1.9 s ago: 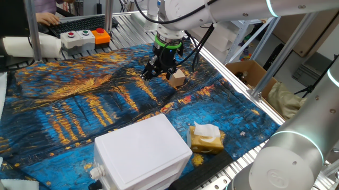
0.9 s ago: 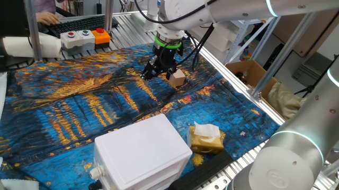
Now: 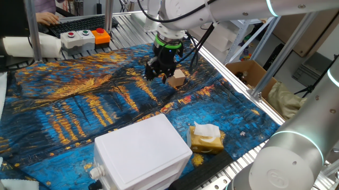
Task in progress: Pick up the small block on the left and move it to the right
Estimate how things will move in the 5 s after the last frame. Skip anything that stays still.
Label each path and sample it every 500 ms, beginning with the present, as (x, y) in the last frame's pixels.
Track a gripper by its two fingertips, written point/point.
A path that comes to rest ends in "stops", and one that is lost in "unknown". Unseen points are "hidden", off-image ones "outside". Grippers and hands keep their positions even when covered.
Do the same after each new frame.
gripper: (149, 85)/(162, 83) (154, 85)/(156, 85) (158, 84)/(158, 84) (163, 78)/(163, 78) (167, 73)/(167, 73) (171, 66)/(171, 66) (176, 74)/(176, 74) stops

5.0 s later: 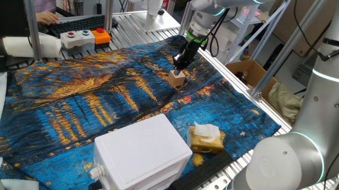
gripper: (175, 75)/(175, 75) (175, 75)/(175, 75) (176, 75)/(176, 75) (175, 74)/(175, 74) (176, 75)/(176, 75) (176, 75)/(176, 75) (176, 75)/(176, 75) (176, 74)/(176, 74) (177, 69)/(177, 69) (178, 66)/(178, 66) (179, 66)/(179, 66)

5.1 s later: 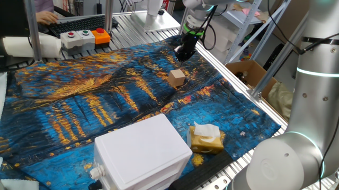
gripper: (179, 66)/(179, 66) (178, 66)/(178, 66) (177, 66)/(180, 66) (173, 66)/(182, 66) (172, 67)/(182, 66) (172, 68)/(182, 67) (171, 68)/(184, 67) (171, 69)/(183, 68) (169, 70)/(184, 68) (169, 72)/(182, 71) (167, 73)/(182, 71)

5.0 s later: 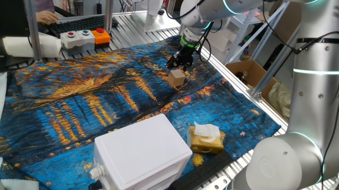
small wooden block: (176, 78) (176, 78) (176, 78) (176, 78) (177, 78) (177, 79) (177, 79) (177, 78) (178, 77) (179, 75) (181, 71)
gripper: (167, 73)/(182, 71) (167, 74)/(182, 73) (166, 76)/(182, 74) (166, 78)/(181, 76) (167, 78)/(180, 77) (168, 79)/(178, 78) (169, 79)/(178, 78) (169, 79)/(177, 78) (169, 77)/(178, 76) (170, 75)/(179, 74) (172, 72)/(181, 71)

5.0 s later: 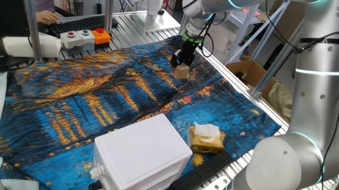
small wooden block: (181, 71) (180, 69) (176, 70) (175, 71) (172, 73) (168, 73) stops
gripper: (172, 72)/(181, 71) (170, 69)/(180, 69) (167, 70)/(177, 69) (165, 72)/(176, 71) (161, 73)/(173, 73) (159, 73)/(170, 74) stops

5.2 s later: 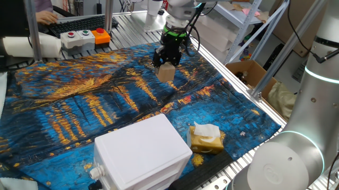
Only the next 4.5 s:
small wooden block: (166, 73) (166, 73) (166, 73) (166, 73) (163, 74) (157, 76) (149, 79) (141, 83) (133, 80) (129, 74)
gripper: (157, 73)/(168, 72) (157, 74)/(168, 72) (158, 74)/(168, 72) (157, 74)/(167, 72) (154, 75)/(165, 72) (147, 78)/(158, 76) (138, 82)/(151, 81) (130, 85)/(144, 84) (125, 82)/(139, 81) (120, 75)/(134, 74)

